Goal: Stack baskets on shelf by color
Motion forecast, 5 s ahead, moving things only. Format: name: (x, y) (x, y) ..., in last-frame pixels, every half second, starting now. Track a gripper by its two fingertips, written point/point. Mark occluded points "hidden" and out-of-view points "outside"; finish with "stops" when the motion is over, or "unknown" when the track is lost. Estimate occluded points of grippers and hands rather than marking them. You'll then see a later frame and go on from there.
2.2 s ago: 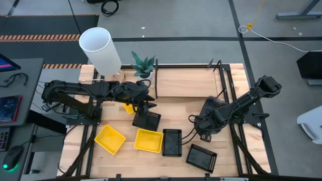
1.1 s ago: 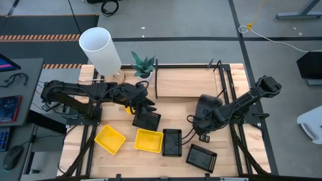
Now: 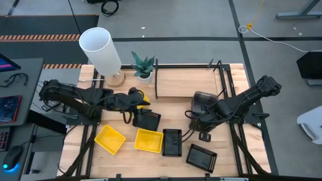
stack of gray baskets: (204, 107) (205, 96) (206, 85) (207, 76) (209, 77) (209, 79) stops
robot's left gripper: (150, 103)/(152, 109) (154, 109)/(155, 114) (154, 101)/(156, 106) (154, 97)/(156, 101) (154, 97)/(156, 101) (154, 105)/(155, 109) (154, 108)/(155, 112) (152, 108)/(153, 112) (149, 113)/(148, 117) (141, 118)/(138, 122) (137, 112)/(132, 116)
robot's right gripper: (199, 128)/(199, 128) (196, 116)/(196, 116) (200, 97)/(200, 97) (203, 90)/(203, 90) (205, 94)/(205, 91) (205, 99)/(205, 94) (204, 95)/(205, 89) (191, 100)/(192, 94) (176, 115)/(177, 108) (173, 126)/(172, 119) (159, 126)/(155, 119)

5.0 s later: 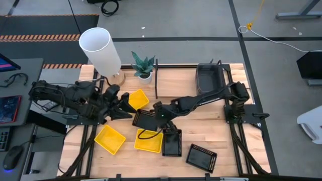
black basket: (146, 120) (146, 120) (148, 118) (150, 115) (153, 116) (161, 125) (169, 135) (172, 141) (172, 142) (169, 133) (168, 127)
black basket: (172, 143) (172, 143) (172, 143) (172, 143) (172, 143) (172, 143) (172, 143) (172, 143) (172, 143) (169, 134) (168, 127)
robot's left gripper: (137, 112)/(132, 116) (137, 112)/(132, 116) (138, 110)/(134, 114) (138, 110)/(134, 114) (139, 105)/(136, 109) (141, 99)/(138, 103) stops
robot's right gripper: (159, 126)/(155, 119) (159, 126)/(154, 120) (159, 124)/(155, 121) (157, 122)/(156, 121) (161, 123)/(161, 123) (176, 140)/(176, 140) (178, 144)/(178, 144) (176, 145)/(176, 145) (177, 148)/(177, 148) (172, 140)/(172, 140) (173, 135)/(173, 135)

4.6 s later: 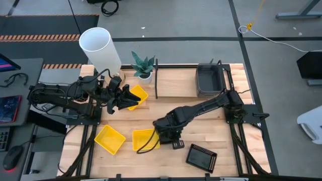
black basket: (169, 131) (168, 125) (168, 122) stops
black basket: (169, 131) (168, 126) (168, 122) stops
black basket: (202, 158) (202, 158) (202, 158) (202, 158) (202, 158) (202, 158) (202, 158) (200, 157) (188, 136) (170, 116) (169, 119)
robot's left gripper: (141, 100)/(138, 103) (141, 99)/(139, 103) (141, 99)/(139, 103) (141, 102)/(140, 105) (141, 101)/(140, 105) (141, 101)/(140, 105) (141, 101)/(140, 104) (141, 100)/(140, 106) (141, 92)/(140, 97) (137, 84)/(136, 88) (135, 82)/(134, 86)
robot's right gripper: (173, 139)/(173, 138) (173, 134)/(173, 134) (173, 133)/(172, 130) (184, 137)/(182, 133) (194, 144)/(192, 139) (194, 149)/(192, 143) (192, 148)/(190, 143) (192, 144)/(192, 143) (186, 124)/(186, 123) (172, 104)/(172, 104) (171, 108)/(172, 107)

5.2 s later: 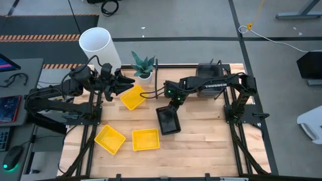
black basket: (169, 122) (169, 122) (169, 122) (169, 122) (169, 121) (170, 120) (172, 113) (176, 103) (179, 94) (183, 89) (187, 84)
black basket: (169, 122) (169, 122) (169, 122) (169, 122) (169, 122) (170, 121) (172, 113) (176, 104) (179, 94) (183, 90) (187, 85)
black basket: (169, 120) (169, 121) (169, 121) (169, 121) (169, 121) (170, 120) (172, 112) (176, 103) (179, 93) (183, 89) (187, 84)
robot's left gripper: (135, 81)/(134, 85) (135, 84)/(133, 87) (135, 99)/(132, 103) (136, 98)/(134, 102) (136, 98)/(134, 102) (136, 89)/(136, 92) (136, 89)/(136, 92) (136, 93)/(136, 96) stops
robot's right gripper: (171, 109)/(172, 108) (174, 109)/(176, 107) (172, 114)/(173, 110) (169, 129)/(168, 121) (170, 137)/(166, 128) (174, 135)/(171, 128) (176, 131)/(175, 129) (176, 126)/(176, 126) (179, 105)/(179, 105) (187, 96)/(187, 96) (191, 97)/(192, 93)

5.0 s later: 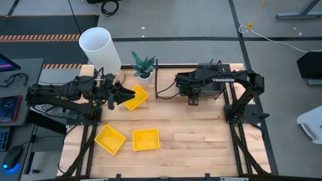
yellow basket: (134, 98) (134, 98) (134, 98) (134, 98) (139, 111) (140, 114) stops
yellow basket: (146, 139) (146, 139) (146, 139) (146, 139) (146, 139) (146, 139) (146, 139) (146, 139) (149, 142) (145, 121) (141, 113)
robot's left gripper: (136, 93)/(135, 96) (128, 98)/(131, 101) (133, 98)/(137, 102) (134, 98)/(138, 100) (138, 119)/(141, 121) (145, 125)/(149, 129) (147, 126)/(148, 132) (147, 128)/(149, 134) (149, 132)/(149, 133) (144, 114)/(144, 114) (140, 104)/(140, 104)
robot's right gripper: (191, 97)/(192, 93) (178, 93)/(179, 88) (167, 104)/(168, 99) (179, 93)/(180, 87) (186, 93)/(186, 86) (185, 91)/(184, 84) (181, 99)/(180, 92) (182, 98)/(181, 92) (183, 102)/(182, 96) stops

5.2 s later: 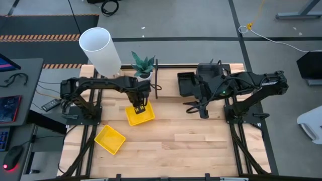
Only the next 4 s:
yellow basket: (110, 139) (110, 139) (110, 139) (109, 139) (110, 140) (113, 142) (116, 145) (129, 133) (139, 115)
robot's left gripper: (140, 105)/(140, 106) (136, 106)/(138, 110) (121, 124)/(122, 126) (116, 127)/(117, 134) (116, 127)/(115, 133) (116, 131)/(115, 136) (115, 135)/(115, 135) (131, 130)/(131, 130) (139, 102)/(139, 102)
robot's right gripper: (183, 104)/(182, 97) (183, 103)/(182, 96) (183, 103)/(182, 96) (182, 100)/(182, 94) (181, 101)/(181, 95) (181, 101)/(181, 95) (181, 101)/(181, 95) (180, 97)/(181, 91) (180, 99)/(180, 93)

